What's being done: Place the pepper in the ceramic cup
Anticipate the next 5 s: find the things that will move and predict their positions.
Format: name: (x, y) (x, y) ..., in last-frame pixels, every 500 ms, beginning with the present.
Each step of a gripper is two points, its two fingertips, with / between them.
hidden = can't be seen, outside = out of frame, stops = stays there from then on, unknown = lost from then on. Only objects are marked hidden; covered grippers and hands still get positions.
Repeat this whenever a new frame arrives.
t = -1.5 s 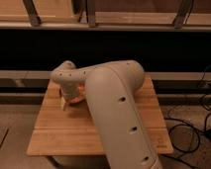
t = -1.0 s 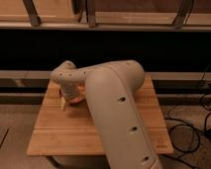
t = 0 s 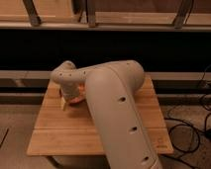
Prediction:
dark red pepper: hidden hidden hidden (95, 111) (95, 111) (95, 111) (95, 111) (95, 111) (93, 112) (89, 113) (85, 108)
robot's right gripper: (65, 111)/(83, 101) (64, 110)/(82, 99) (60, 109)/(79, 100) (66, 111)/(86, 104) (76, 116)/(96, 109) (77, 114)/(93, 104) (77, 115)/(93, 105) (79, 117)/(96, 108) (83, 120)/(98, 113) (85, 114)/(89, 112) (82, 111)/(83, 111)

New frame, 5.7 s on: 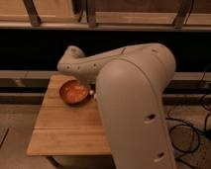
dark red pepper: (92, 87) (99, 86) (107, 79) (118, 76) (128, 74) hidden hidden (133, 79) (130, 79) (128, 79) (127, 80)
robot's right gripper: (93, 88)/(94, 87) (98, 86)/(100, 85) (105, 76)/(106, 75) (118, 70)/(120, 69) (124, 66)/(125, 65) (132, 66)/(133, 65) (131, 72)/(133, 71) (128, 72)/(129, 72) (125, 73)/(126, 72) (123, 72)/(124, 71) (119, 72)/(126, 70)

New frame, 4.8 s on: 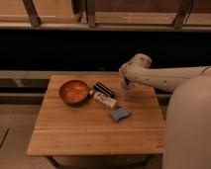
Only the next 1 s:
dark red pepper: (127, 79) (127, 83) (127, 87)
robot's right gripper: (121, 71)/(124, 70) (116, 73)/(130, 68) (113, 74)/(132, 68)

